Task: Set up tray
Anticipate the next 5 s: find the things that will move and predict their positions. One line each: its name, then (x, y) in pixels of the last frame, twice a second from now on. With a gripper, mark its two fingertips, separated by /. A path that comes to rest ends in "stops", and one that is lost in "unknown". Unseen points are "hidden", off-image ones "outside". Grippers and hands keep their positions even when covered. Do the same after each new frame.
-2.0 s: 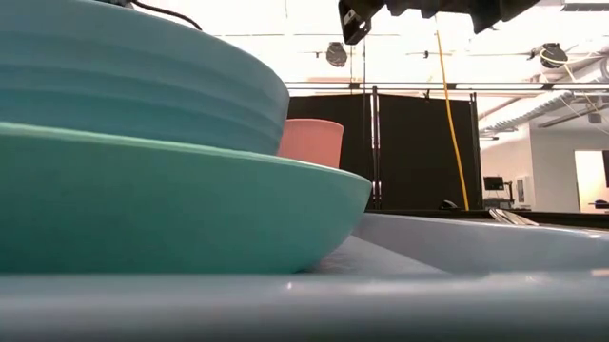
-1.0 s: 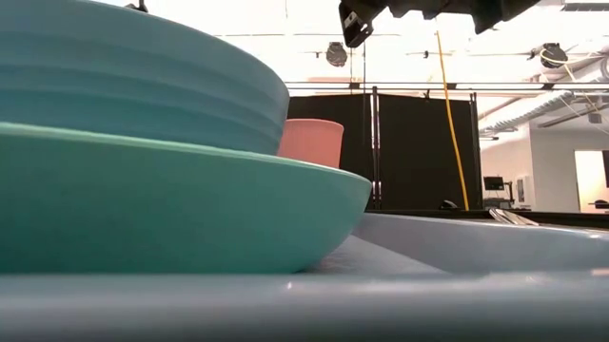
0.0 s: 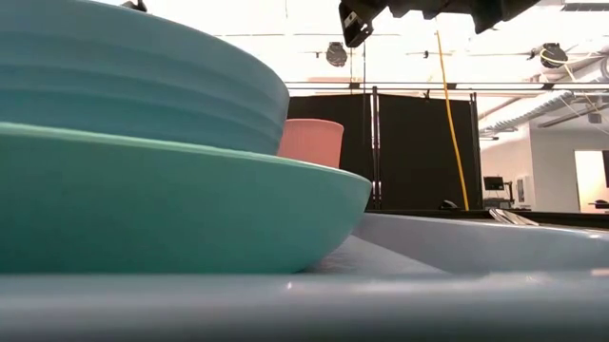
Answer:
right gripper: outside outside outside outside outside outside outside outside (399, 106)/(406, 109) (481, 182)/(490, 185) (512, 221)/(525, 223)

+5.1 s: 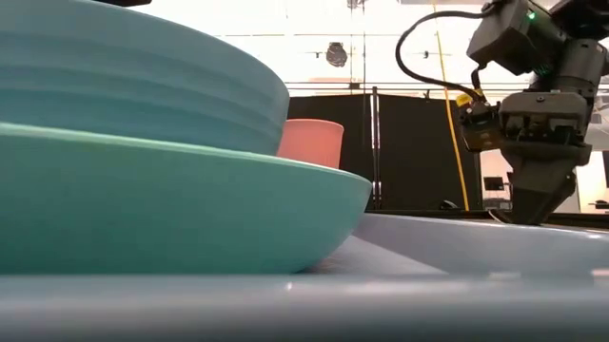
metal spoon with orange handle: (540, 225) (537, 223) (527, 210) (490, 168) (423, 83) (328, 30) (222, 8) (163, 8) (159, 19) (159, 16) (148, 13)
right gripper: (516, 228)/(529, 230) (508, 223)/(518, 224) (477, 197)/(485, 202) (436, 132)/(442, 136) (392, 49)/(397, 53) (320, 11)/(324, 15) (228, 2)/(233, 2) (171, 0)/(178, 0) stops
left gripper: (151, 0)/(147, 3) (152, 1)/(147, 4) (152, 2)/(147, 6) (152, 3)/(147, 7) (151, 2)/(147, 5) (149, 1)/(144, 3) (145, 0)/(140, 1) (132, 19)/(123, 21) (125, 47)/(111, 49) (128, 52)/(112, 55) (131, 49)/(119, 52)

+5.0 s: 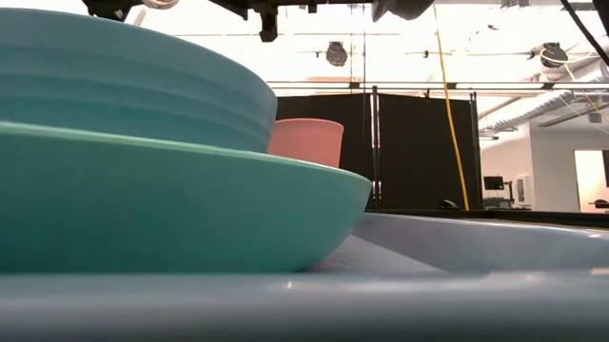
metal spoon with orange handle: (148, 13) (144, 12) (140, 10) (84, 7) (101, 8) hidden hidden hidden hidden hidden hidden
right gripper: (169, 0)/(176, 0) outside outside outside (157, 0)/(176, 0) outside outside outside outside outside outside
left gripper: (131, 49)/(119, 52) (128, 48)/(120, 49) (126, 46)/(119, 48) (76, 43)/(69, 45) (71, 24)/(65, 26) outside outside outside outside outside outside

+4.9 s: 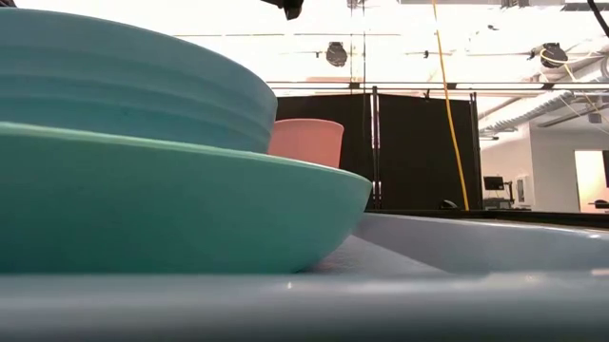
right gripper: outside outside outside outside outside outside (109, 62)/(124, 66) (113, 89)/(128, 94) (84, 34)/(95, 39) (157, 7)/(165, 12) (245, 10)/(251, 16)

